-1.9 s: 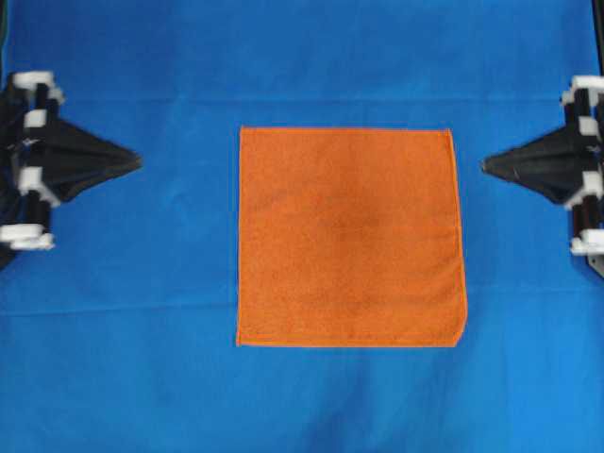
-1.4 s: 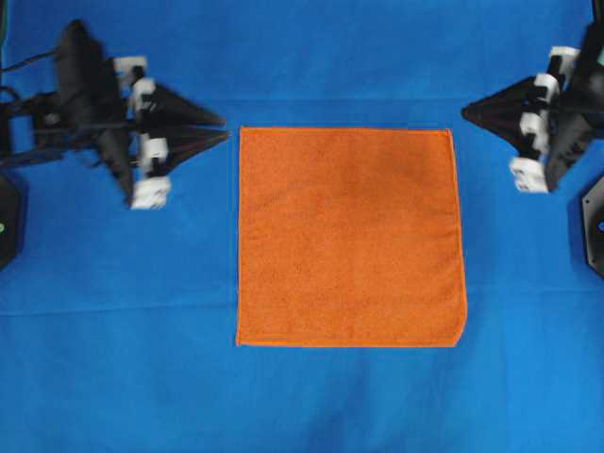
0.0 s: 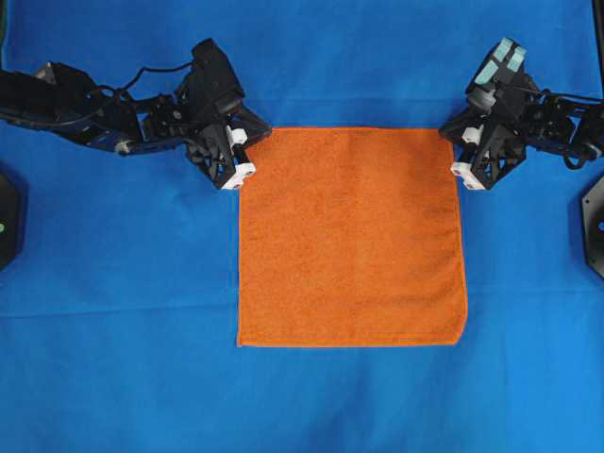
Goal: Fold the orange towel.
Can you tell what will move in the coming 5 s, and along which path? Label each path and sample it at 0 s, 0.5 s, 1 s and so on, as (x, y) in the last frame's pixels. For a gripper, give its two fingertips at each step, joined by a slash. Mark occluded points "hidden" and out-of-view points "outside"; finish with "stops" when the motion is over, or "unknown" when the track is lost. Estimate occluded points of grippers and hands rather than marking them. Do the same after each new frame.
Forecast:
orange towel: (350, 237) (350, 235) (351, 242) (352, 264) (355, 285) (357, 294) (356, 296) (356, 298) (356, 298) (355, 297) (355, 292)
robot's left gripper: (268, 133)/(270, 137) (264, 124)/(266, 129) (265, 135)/(267, 139) (267, 223)/(267, 228) (264, 327)/(264, 333) (259, 348)/(258, 354) (259, 339)/(257, 367) (261, 297)/(260, 342) (259, 241)/(262, 284) (251, 230)/(257, 269) (251, 248)/(252, 252)
robot's right gripper: (438, 140)/(446, 127) (441, 131)/(449, 117) (443, 137)/(451, 123) (457, 214)/(461, 199) (481, 308)/(480, 290) (471, 337)/(469, 319) (469, 347)/(467, 318) (464, 339)/(461, 282) (448, 267)/(457, 214) (447, 266)/(456, 218) (446, 262)/(448, 245)

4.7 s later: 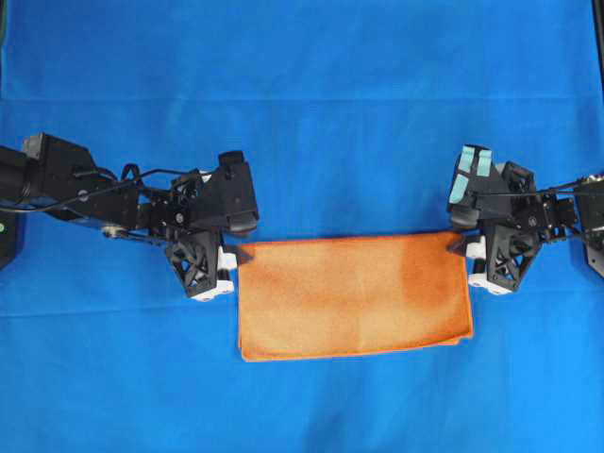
orange towel: (355, 296) (354, 289) (356, 278) (365, 250) (374, 222) (377, 207) (382, 195) (444, 197) (422, 207) (381, 216) (372, 218)
robot's left gripper: (247, 239)/(250, 259) (250, 246)/(251, 250) (252, 234)/(253, 238) (250, 225)/(251, 230) (290, 274)/(290, 279) (372, 304)/(371, 309) (401, 309)/(400, 314) (479, 317)/(478, 323) (420, 313)/(419, 318) (341, 318)/(340, 323) (340, 313)/(339, 324)
robot's right gripper: (448, 260)/(454, 225) (446, 263)/(448, 245) (462, 244)/(465, 225) (476, 232)/(478, 212) (454, 149)/(461, 131) (406, 75)/(416, 58) (379, 65)/(389, 47) (445, 66)/(456, 48) (405, 87)/(414, 70) (342, 106)/(349, 89) (338, 113)/(345, 96)

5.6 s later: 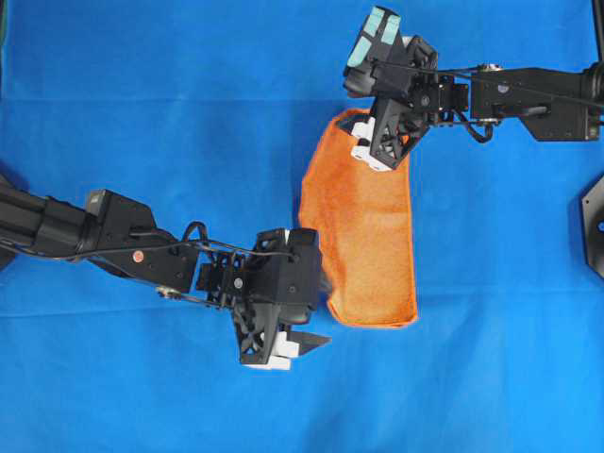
robot's left gripper: (336, 289)/(330, 344) (287, 272)/(278, 333) (234, 242)/(224, 305) (222, 187)/(218, 249) (248, 151)/(253, 210) (289, 94)/(306, 143) (302, 90)/(319, 126) (317, 109)/(319, 112) (310, 104)/(312, 108) (309, 100)/(310, 103) (308, 161)/(308, 165)
robot's right gripper: (332, 135)/(352, 86) (371, 129)/(393, 73) (446, 158)/(466, 99) (455, 168)/(472, 110) (445, 152)/(465, 96) (401, 137)/(425, 91) (396, 142)/(417, 105) (398, 134)/(406, 119) (394, 128)/(402, 113) (394, 121)/(402, 106) (401, 166)/(407, 148)

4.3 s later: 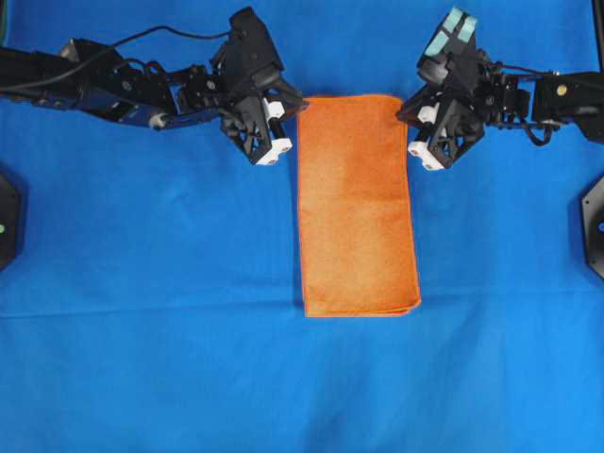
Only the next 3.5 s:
orange towel: (356, 207) (357, 215) (357, 240) (357, 259) stops
robot's left gripper: (309, 99)/(311, 103) (308, 128)/(310, 132) (305, 234)/(305, 238) (308, 289)/(308, 294) (308, 290)/(308, 295) (300, 282)/(292, 332) (231, 246)/(219, 300) (128, 196)/(115, 254)
robot's right gripper: (394, 122)/(403, 107) (398, 138)/(405, 122) (407, 225)/(411, 206) (409, 278)/(410, 259) (406, 294)/(408, 259) (419, 316)/(419, 261) (470, 279)/(465, 214) (533, 240)/(529, 174)

